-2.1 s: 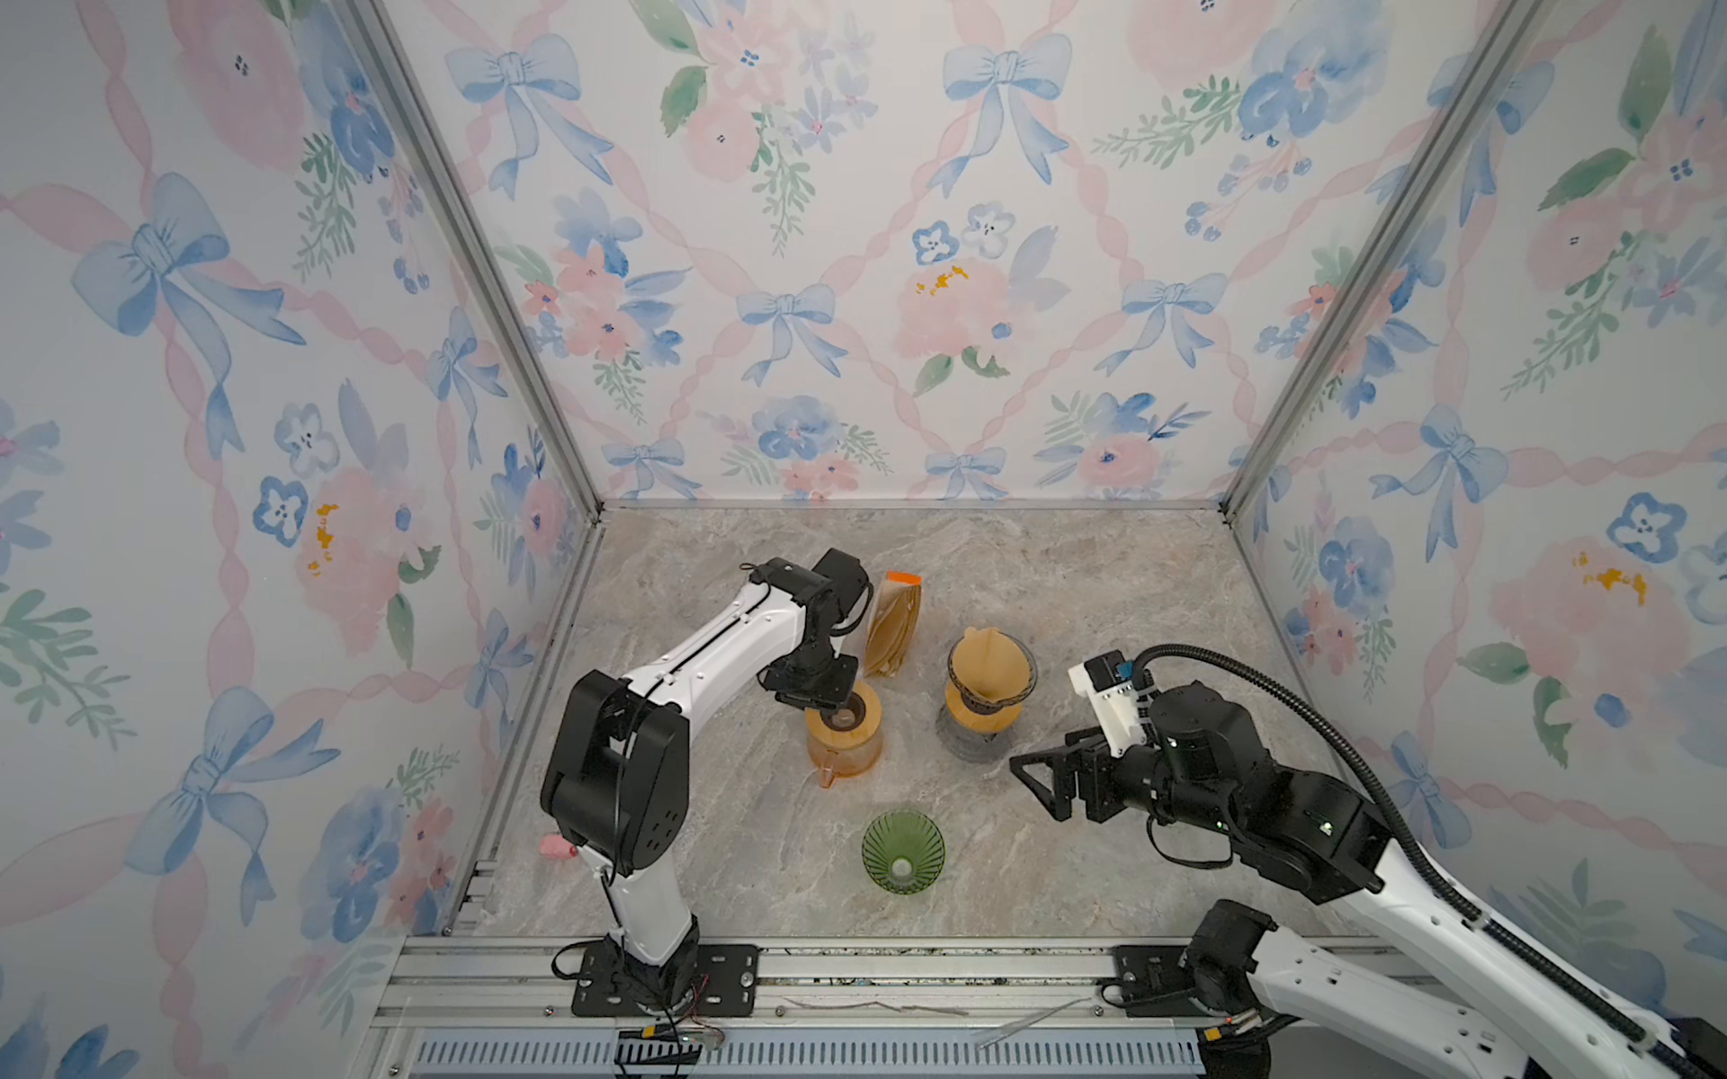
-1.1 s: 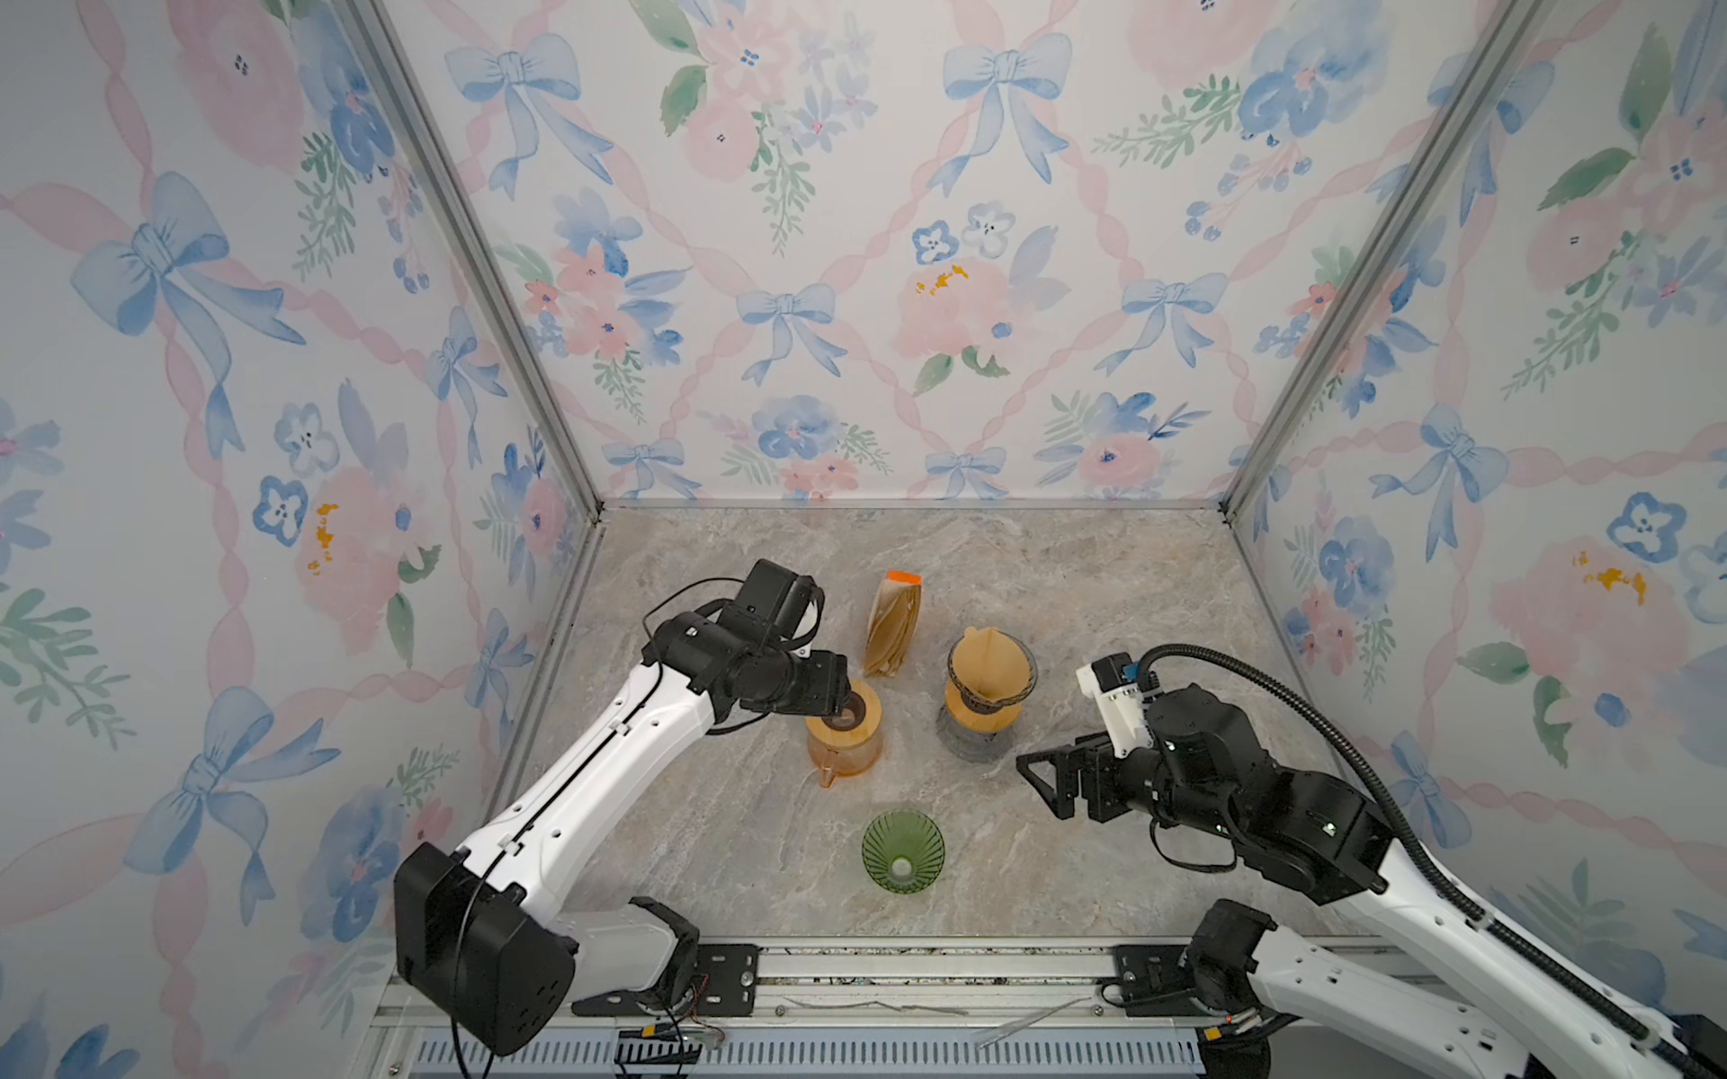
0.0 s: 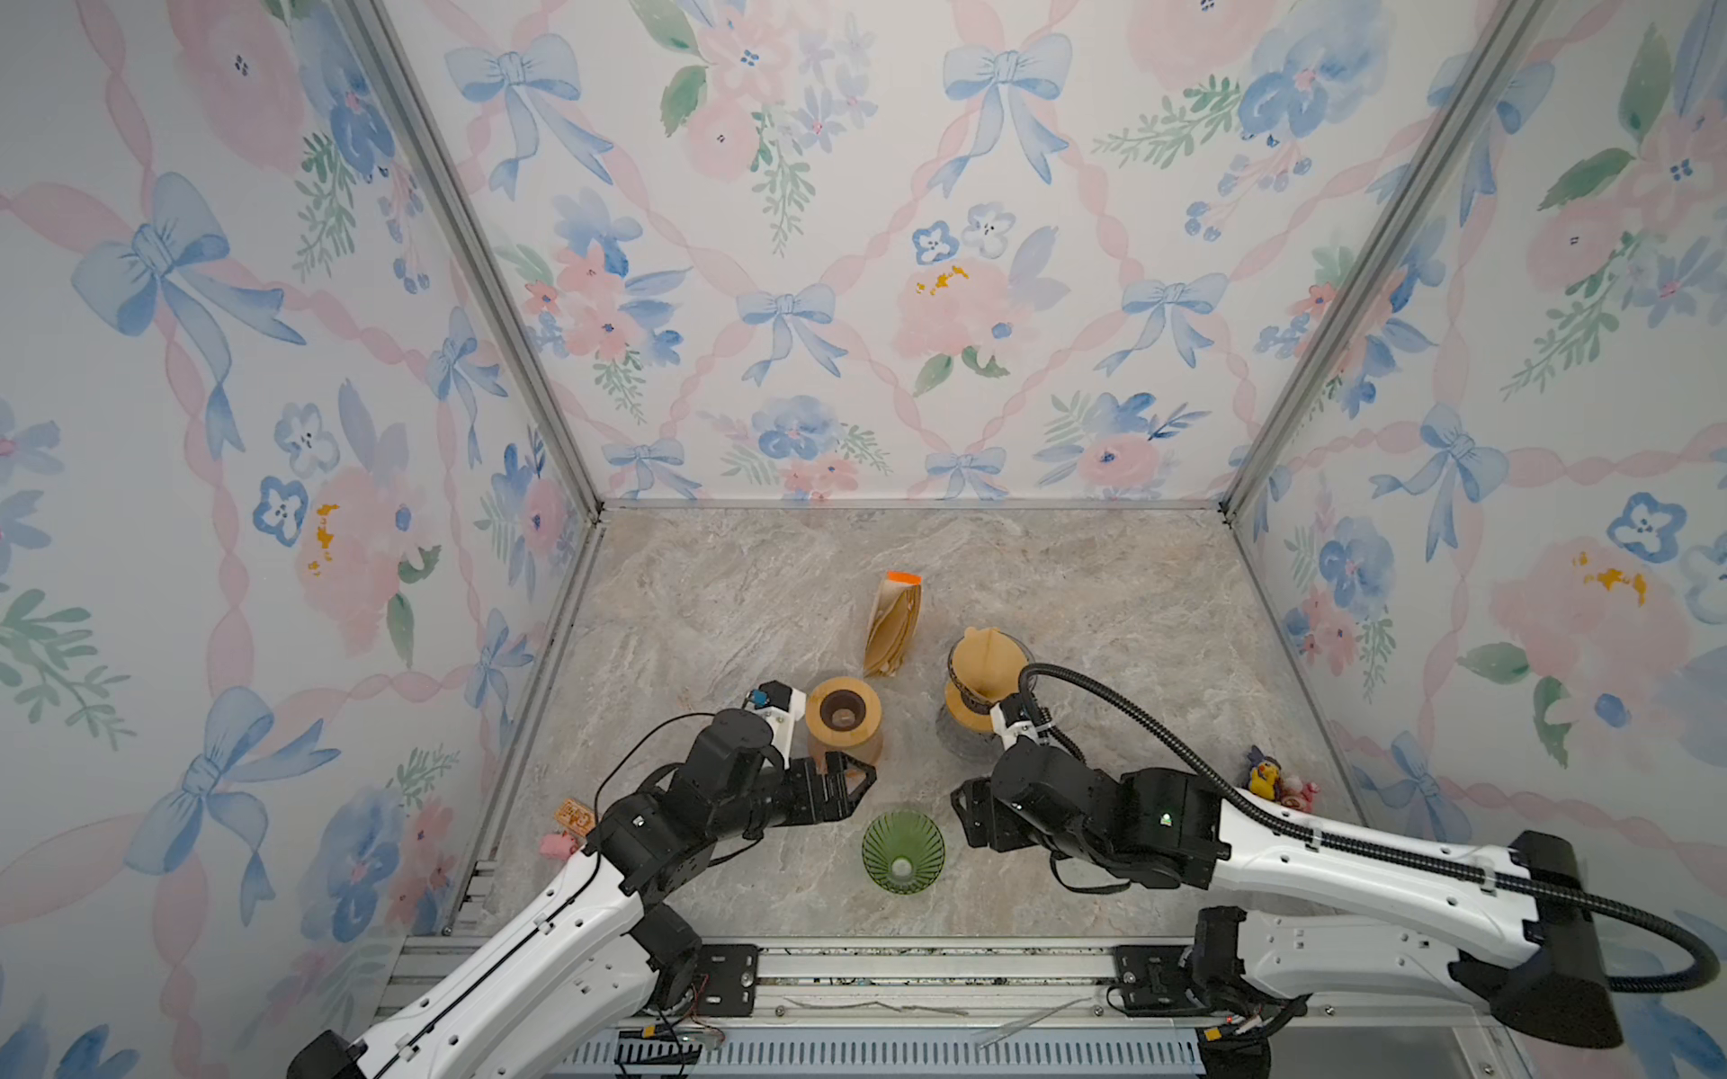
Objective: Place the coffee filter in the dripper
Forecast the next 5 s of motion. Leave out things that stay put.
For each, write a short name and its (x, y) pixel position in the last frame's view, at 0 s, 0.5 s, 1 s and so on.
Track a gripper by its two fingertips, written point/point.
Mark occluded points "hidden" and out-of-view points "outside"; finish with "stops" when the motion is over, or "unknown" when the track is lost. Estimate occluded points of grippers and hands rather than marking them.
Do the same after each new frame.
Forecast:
green ribbed glass dripper: (904, 852) (904, 852) (904, 852) (904, 852) (904, 852) (902, 850) (901, 802) (885, 727) (870, 695) (857, 694) (845, 693)
robot's left gripper: (817, 781)/(874, 774) (841, 833)/(897, 834) (838, 820)/(896, 826) (839, 813)/(896, 825) (836, 802)/(894, 820) (811, 770)/(873, 794) (785, 755)/(849, 778) (772, 747)/(835, 770) stops
robot's right gripper: (952, 801)/(1010, 791) (928, 823)/(960, 820) (922, 844)/(946, 843) (922, 848)/(940, 846) (924, 849)/(935, 848) (923, 847)/(929, 846) (922, 809)/(927, 809) (914, 713)/(918, 713) (883, 677)/(887, 677) (871, 680)/(875, 680) (867, 684)/(870, 684)

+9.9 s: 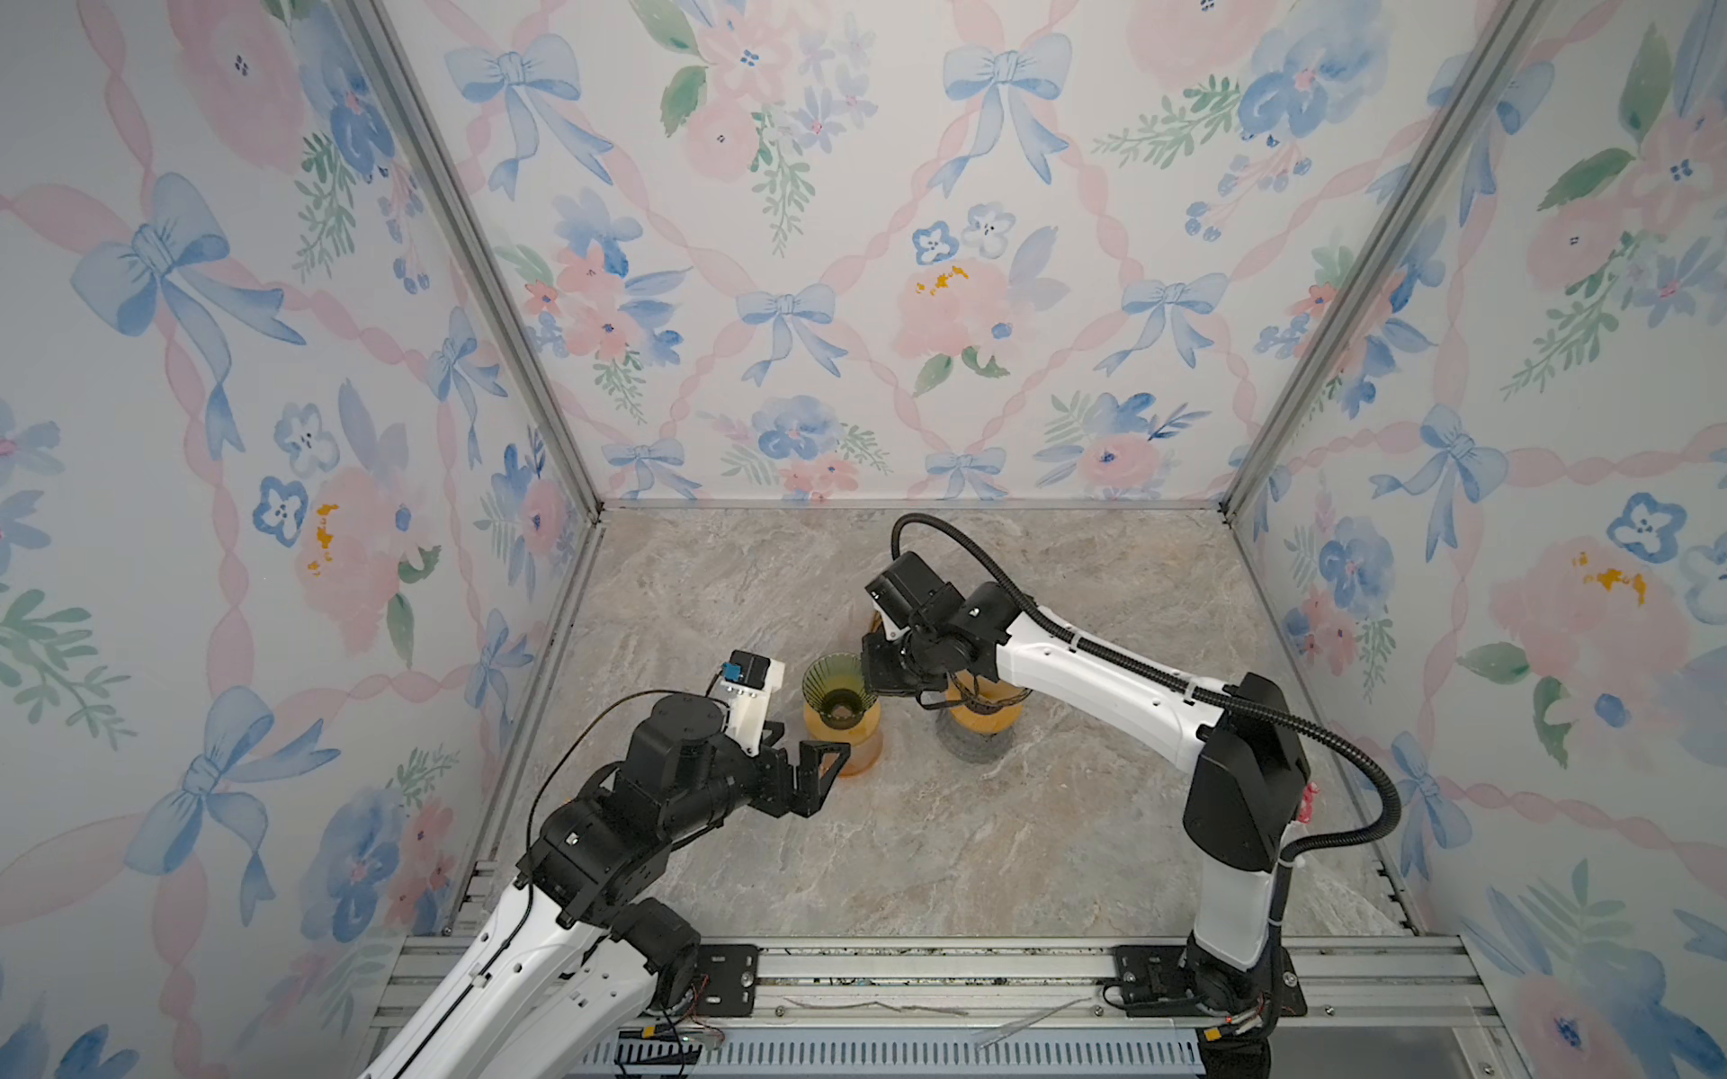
robot's right gripper: (867, 680)/(873, 681) (867, 680)/(873, 680) (867, 682)/(873, 682) (869, 682)/(874, 682) (867, 682)/(873, 683) (868, 683)/(873, 683) (866, 684)/(874, 684) (865, 684)/(876, 684) (866, 679)/(879, 679) (880, 664)/(895, 664) (901, 696)/(943, 682)

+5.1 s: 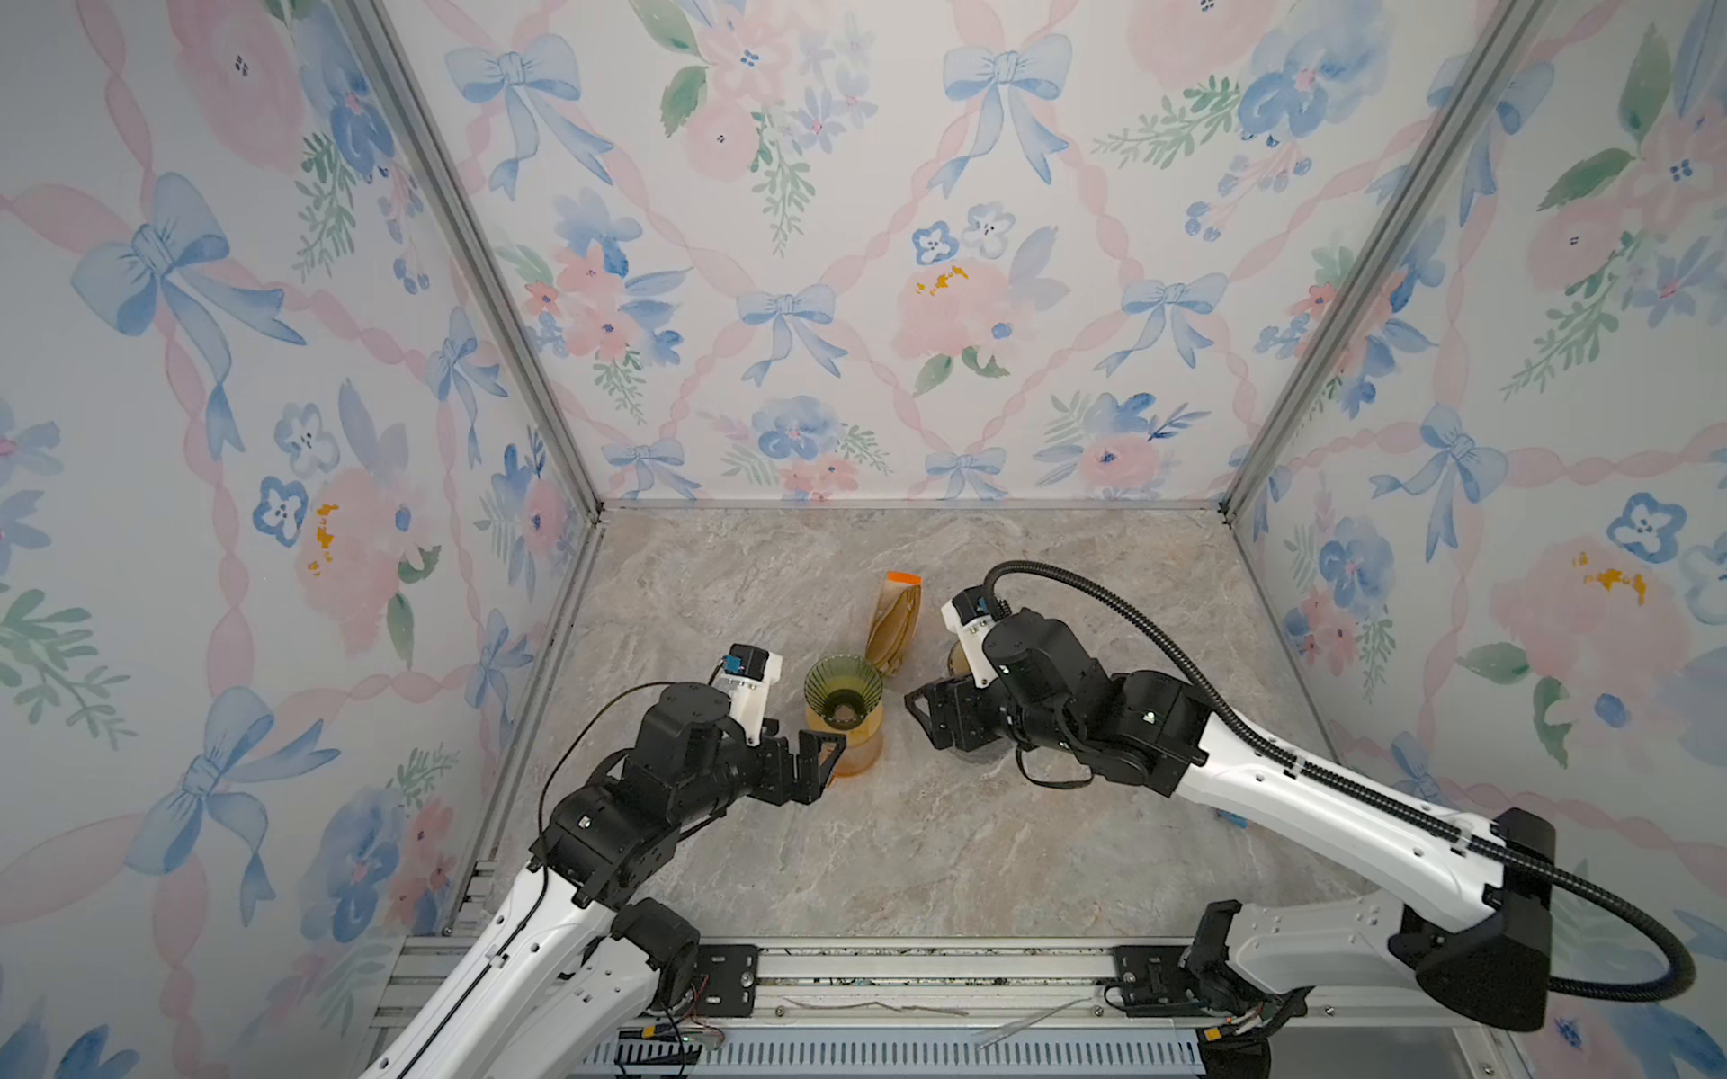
robot's left gripper: (779, 726)/(843, 741) (783, 719)/(847, 734) (801, 678)/(867, 690) (841, 602)/(898, 620) (876, 588)/(910, 603) (888, 593)/(912, 606) (888, 603)/(902, 612) (890, 612)/(898, 617) (888, 621)/(890, 623) (885, 592)/(888, 594) (891, 565)/(893, 566)
robot's right gripper: (906, 702)/(957, 684) (958, 710)/(1023, 682) (1041, 710)/(1108, 682) (1071, 738)/(1138, 708) (1087, 745)/(1154, 715) stops

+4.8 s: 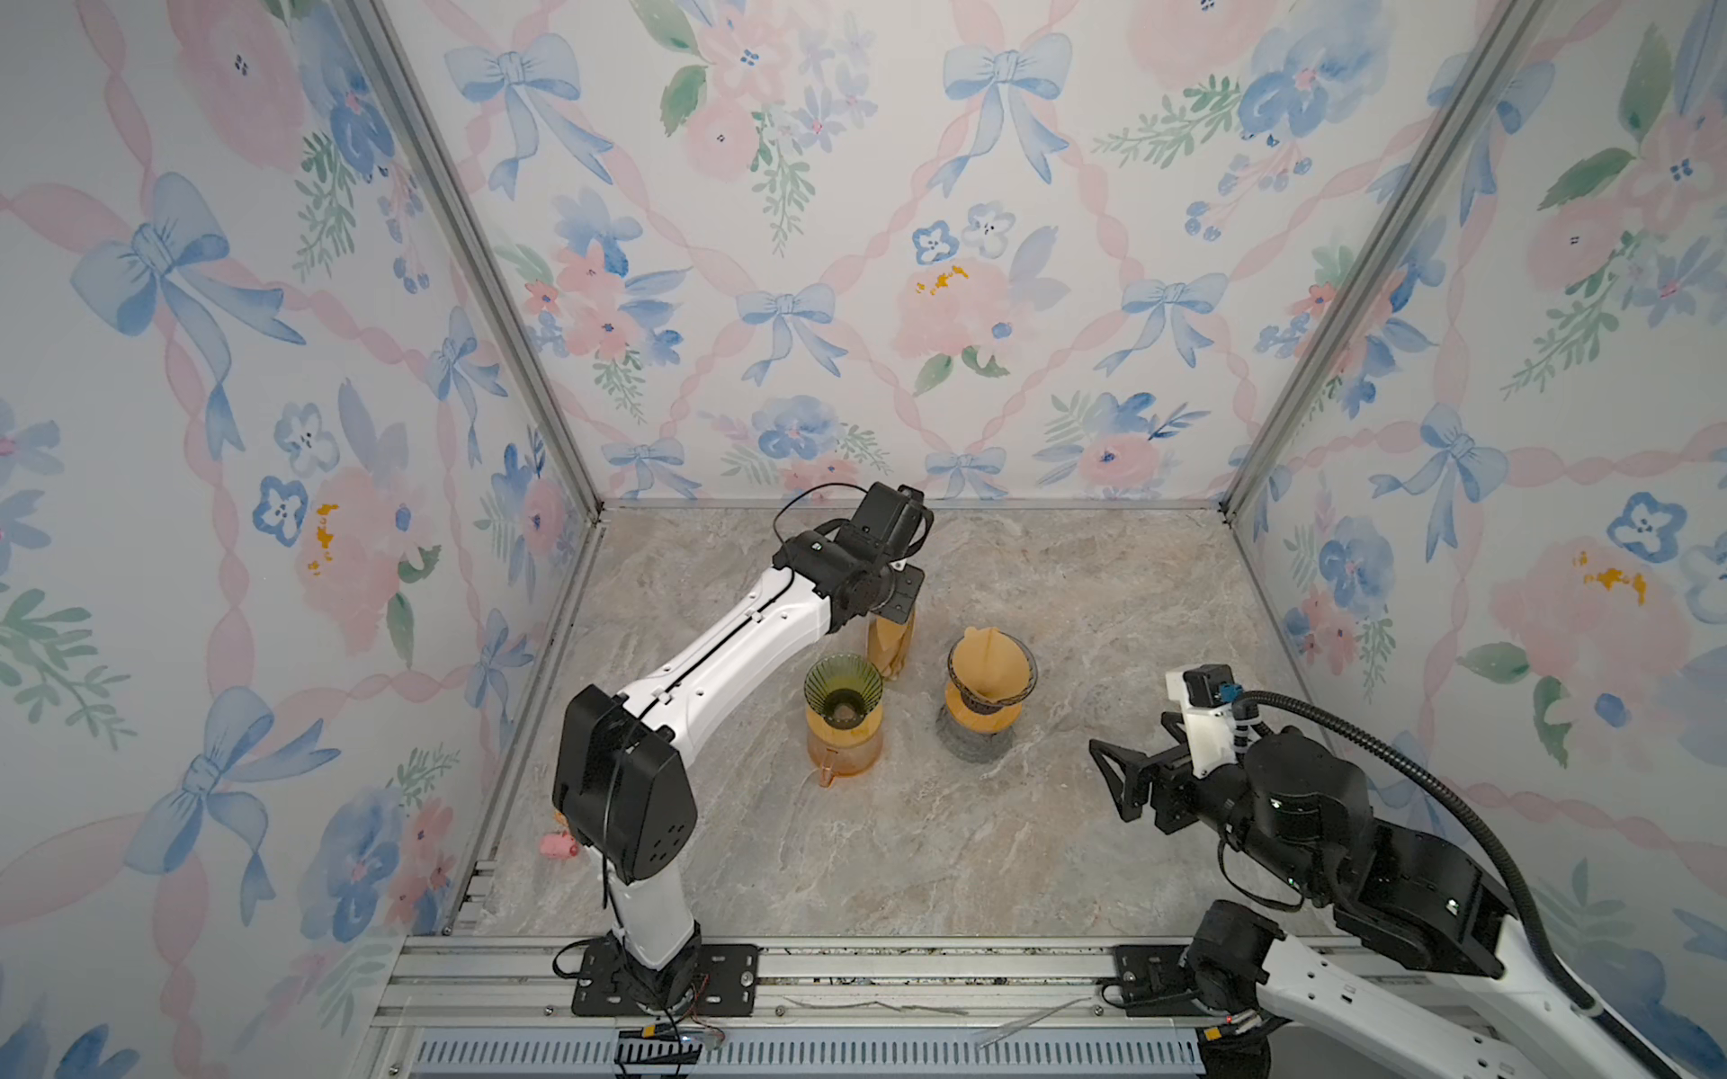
brown paper coffee filter: (882, 618) (874, 577) (854, 615) (846, 653) (837, 668) (834, 674) stops
robot's left gripper: (887, 583)/(890, 584) (860, 558)/(863, 558) (835, 594)/(837, 593) (831, 633)/(833, 633) (821, 650)/(823, 649) (818, 656)/(820, 656) (813, 662)/(820, 661) (799, 666)/(824, 661) (770, 656)/(831, 652) (759, 688)/(820, 695) (733, 681)/(795, 681)
robot's right gripper: (1089, 744)/(1158, 718) (1089, 738)/(1159, 716) (1088, 727)/(1158, 709) (1081, 724)/(1152, 706) (1073, 724)/(1143, 706) (1069, 725)/(1139, 707) (1069, 725)/(1139, 707) (1069, 724)/(1139, 708) (1041, 716)/(1110, 700) (951, 710)/(1021, 681) (839, 684)/(910, 654)

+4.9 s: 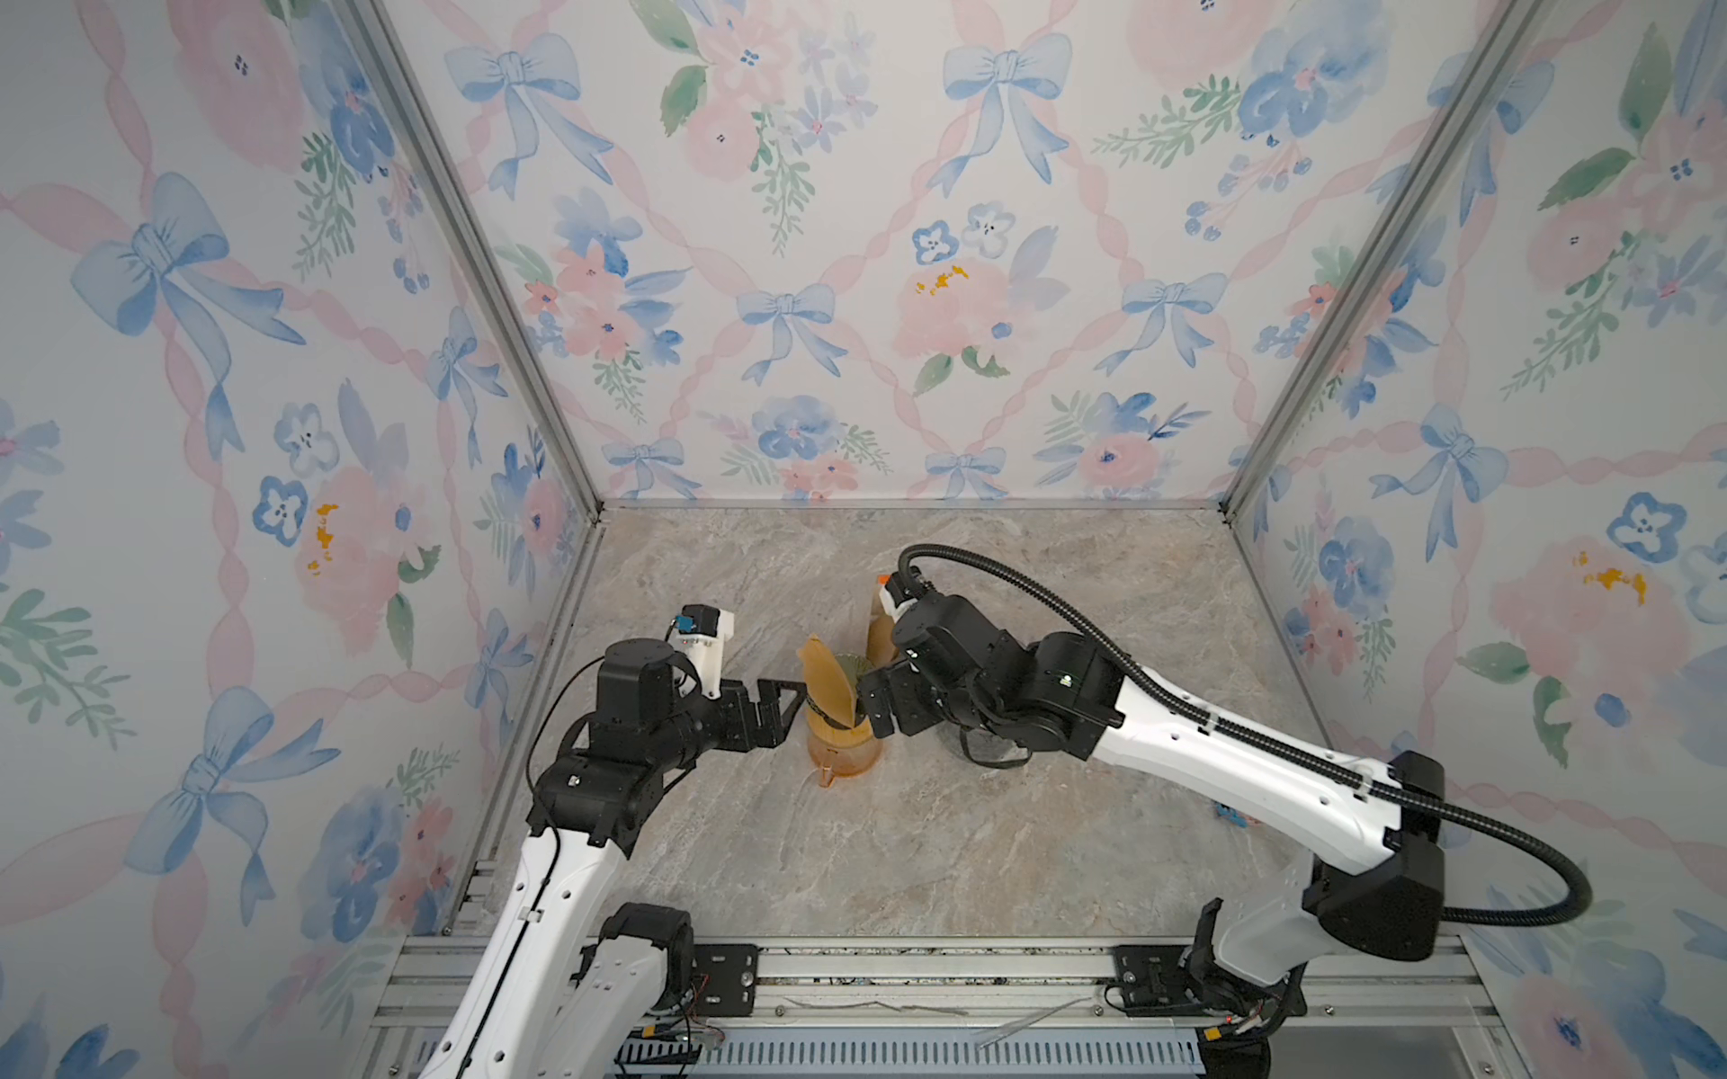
robot's right gripper: (859, 690)/(929, 659) (823, 682)/(893, 654) (856, 666)/(918, 646) (876, 656)/(931, 639) (896, 663)/(926, 652) (861, 668)/(882, 661) (845, 664)/(864, 658) (831, 669)/(855, 661) (827, 685)/(852, 674) stops

